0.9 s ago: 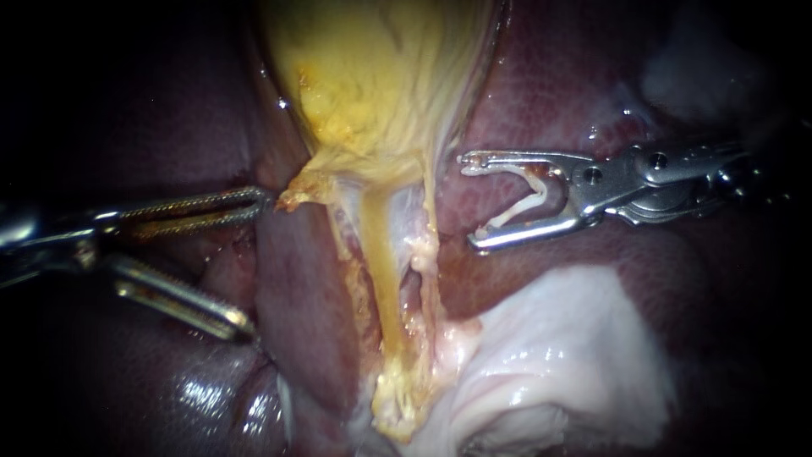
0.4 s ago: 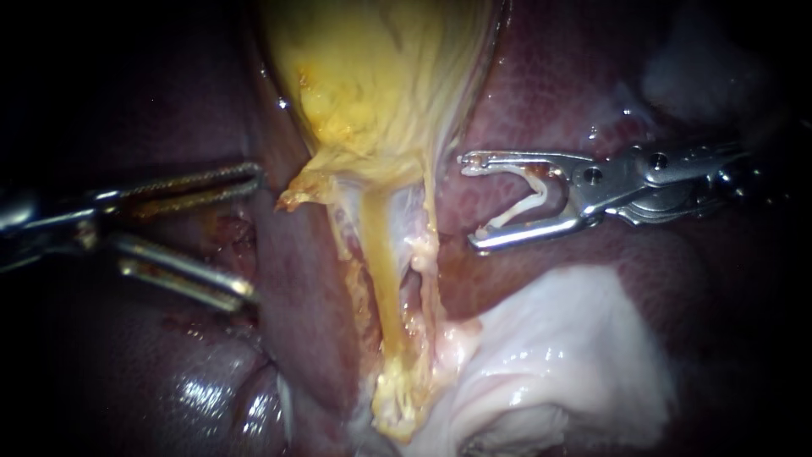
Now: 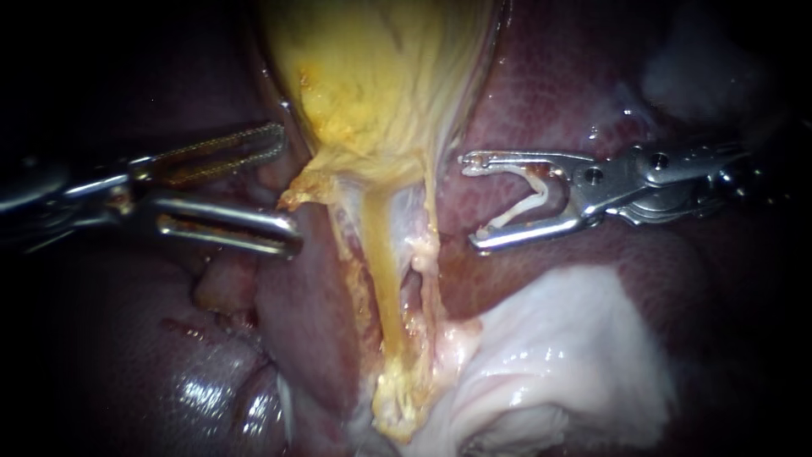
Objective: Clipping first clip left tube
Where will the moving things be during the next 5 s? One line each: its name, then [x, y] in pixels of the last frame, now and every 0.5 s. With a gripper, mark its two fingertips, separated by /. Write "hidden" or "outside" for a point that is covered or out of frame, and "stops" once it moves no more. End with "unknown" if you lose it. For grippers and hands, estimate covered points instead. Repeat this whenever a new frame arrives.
white surgical clip: [513, 199] [513, 199] [513, 199] [514, 199] [495, 253] [461, 278] [425, 293] [387, 307] [378, 357] [359, 371] [354, 364]
yellow gallbladder: [377, 84] [386, 86] [376, 82] [363, 75] [360, 74] [359, 75] [358, 76] [358, 76] [351, 71] [357, 72] [357, 74]
yellow cystic duct tube: [386, 282] [393, 283] [383, 280] [353, 268] [345, 265] [344, 266] [343, 266] [341, 267] [331, 264] stops
left gripper: [283, 135]/[299, 237] [324, 151]/[351, 206] [320, 164]/[333, 183] [278, 155]/[286, 165] [267, 150]/[274, 159] [265, 152]/[273, 161] [264, 155]/[272, 165] [265, 156]/[273, 166] [254, 147]/[261, 157] [265, 147]/[273, 156] [267, 150]/[274, 159]
right gripper: [461, 163]/[472, 244] [459, 161]/[471, 244] [459, 161]/[471, 244] [461, 160]/[472, 243] [438, 218]/[459, 301] [410, 246]/[427, 326] [382, 263]/[392, 338] [360, 278]/[354, 350] [332, 333]/[359, 405] [311, 350]/[332, 415] [308, 358]/[320, 390]

